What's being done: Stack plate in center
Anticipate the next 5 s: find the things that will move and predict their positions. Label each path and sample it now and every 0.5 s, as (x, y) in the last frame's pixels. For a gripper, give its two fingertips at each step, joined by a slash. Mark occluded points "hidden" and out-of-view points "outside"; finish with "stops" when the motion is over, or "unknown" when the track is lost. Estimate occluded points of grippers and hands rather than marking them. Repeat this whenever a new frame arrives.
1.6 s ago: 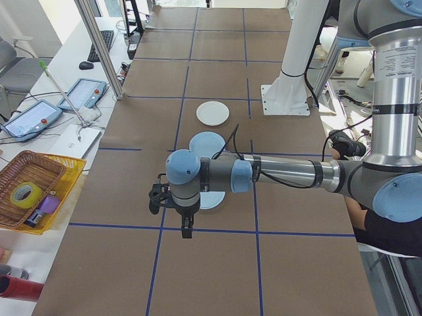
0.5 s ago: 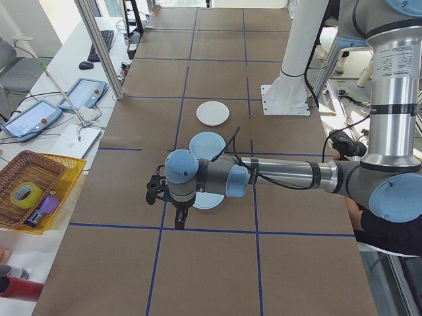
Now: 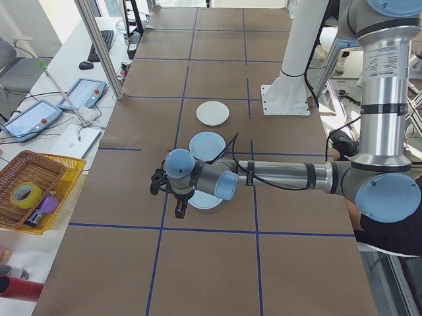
light blue plate: (205, 192) (205, 192) (205, 192) (205, 192) (205, 191) (204, 189) (203, 187) (203, 181) (205, 172) (205, 160) (205, 147)
black robot gripper: (179, 218)/(181, 211) (185, 220)/(187, 213) (191, 222)/(192, 214) (196, 221)/(196, 214) (198, 220)/(198, 213) (199, 218)/(199, 212) (199, 215)/(199, 210) (200, 211)/(201, 206) (202, 204)/(202, 199) (204, 189)/(204, 184) (207, 173)/(207, 169)

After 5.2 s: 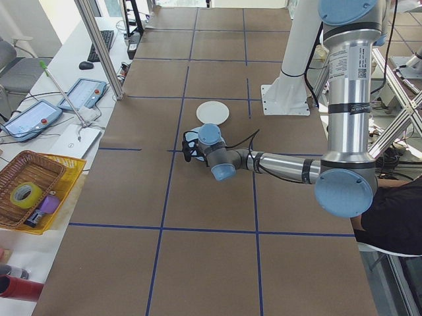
white plate: (212, 113) (212, 113) (212, 113) (212, 113) (212, 113) (212, 113) (212, 113) (212, 113) (211, 106) (209, 100) (208, 114)
black robot gripper: (208, 166)/(208, 161) (210, 159)/(209, 153) (212, 151)/(211, 145) (213, 142)/(212, 136) (215, 130)/(214, 125) (216, 127)/(214, 123) (216, 127)/(215, 123) (216, 126)/(215, 123) (215, 119)/(214, 116) (214, 112)/(212, 110) (210, 128)/(209, 125)

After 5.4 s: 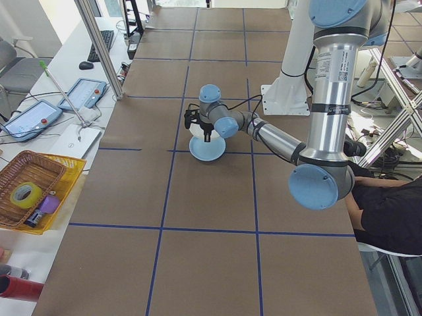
white plate: (206, 127) (207, 136) (207, 144) stops
black robot gripper: (207, 142)/(207, 139) (206, 149)/(206, 145) (205, 155)/(206, 151) (196, 169)/(197, 164) (186, 185)/(188, 180) (176, 201)/(178, 195) (185, 228)/(186, 222) (187, 237)/(188, 231) (188, 242)/(189, 235) stops

